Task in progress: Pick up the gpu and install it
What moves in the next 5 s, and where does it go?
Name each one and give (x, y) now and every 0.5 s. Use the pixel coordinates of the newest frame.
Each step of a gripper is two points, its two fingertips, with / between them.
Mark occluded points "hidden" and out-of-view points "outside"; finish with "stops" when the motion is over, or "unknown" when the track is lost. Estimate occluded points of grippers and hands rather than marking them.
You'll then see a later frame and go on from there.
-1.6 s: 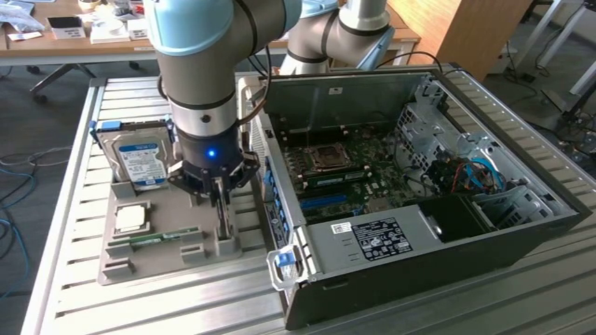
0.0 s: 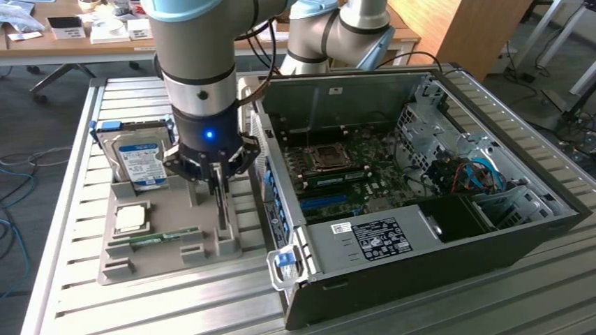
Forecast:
graphics card with black fan: (220, 196) (219, 190) (218, 183) (218, 178) (217, 172) (217, 167) (216, 162) (216, 155) (215, 148) (214, 140) (214, 132)
gripper: (225, 190)/(214, 192) (224, 184)/(213, 185) (224, 177)/(212, 179) (223, 171)/(212, 172) (223, 166)/(211, 167) (222, 161)/(211, 163) (222, 155)/(210, 157) (221, 148)/(209, 149) (220, 139)/(208, 141) (220, 132)/(207, 133) (219, 123)/(206, 124)

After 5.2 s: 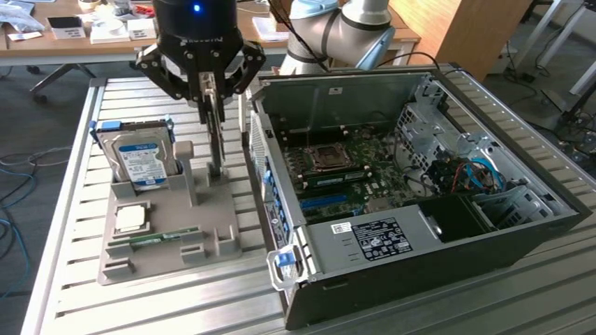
graphics card with black fan: (213, 128) (213, 120) (212, 116) (212, 113) (212, 113) (214, 113) (220, 112) (226, 111) (234, 111) (243, 110) (252, 108)
gripper: (219, 120)/(205, 121) (218, 113)/(205, 114) (218, 108)/(204, 109) (218, 106)/(204, 107) (218, 106)/(204, 107) (219, 105)/(205, 107) (224, 105)/(211, 106) (231, 104)/(217, 106) (239, 104)/(225, 105) (247, 103)/(233, 104) (255, 102)/(242, 103)

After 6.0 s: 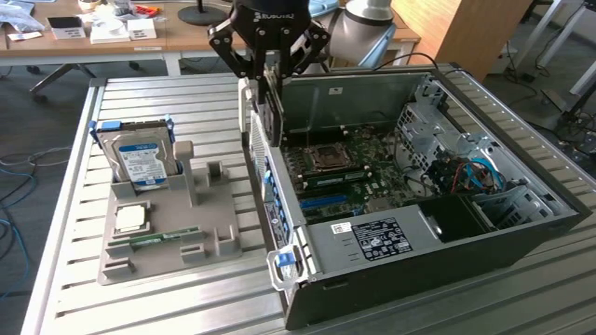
graphics card with black fan: (270, 106) (280, 105) (290, 104) (300, 102) (311, 101) (325, 99) (340, 97) (354, 95) (363, 94) (371, 93) (379, 91)
gripper: (274, 100)/(261, 101) (283, 99)/(271, 101) (293, 98)/(281, 100) (303, 98)/(290, 99) (312, 97)/(300, 98) (322, 96)/(310, 97) (344, 94)/(332, 95) (360, 92)/(349, 93) (370, 91)/(359, 92) (378, 91)/(368, 92) (386, 90)/(376, 91)

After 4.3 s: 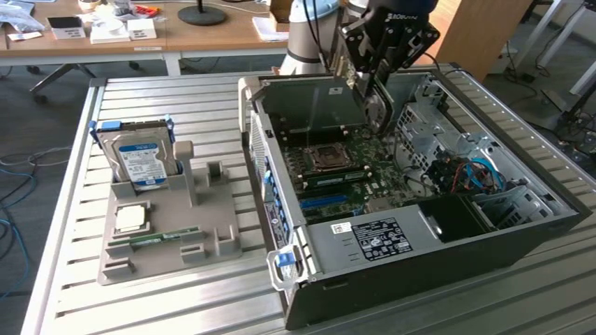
graphics card with black fan: (368, 93) (376, 92) (384, 91) (392, 89) (400, 88) (407, 87) (413, 86) (415, 86) (417, 86) (419, 86) (422, 85)
gripper: (375, 91)/(364, 92) (383, 90)/(373, 91) (392, 89)/(381, 90) (400, 89)/(389, 90) (407, 88)/(397, 89) (414, 87)/(404, 88) (421, 87)/(412, 88) (426, 86)/(417, 87) stops

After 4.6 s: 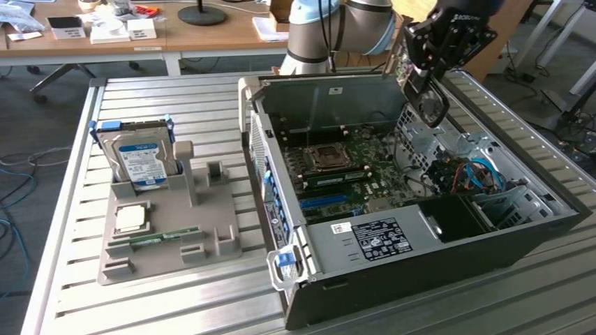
graphics card with black fan: (419, 86) (423, 85) (427, 84) (431, 83) stops
gripper: (429, 86)/(419, 87) (432, 86)/(423, 87) (437, 86)/(428, 86) (442, 85)/(433, 86) stops

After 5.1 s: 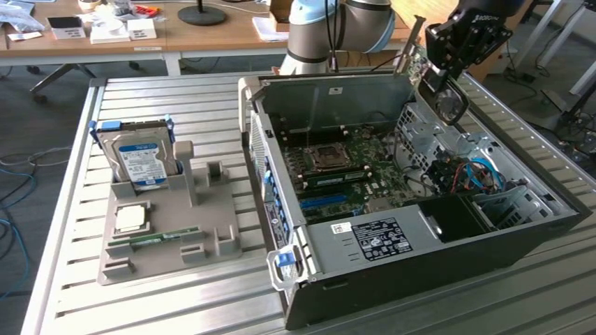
graphics card with black fan: (435, 82) (433, 82) (432, 82) (430, 82) (428, 82) (426, 82) (425, 82) (423, 83) stops

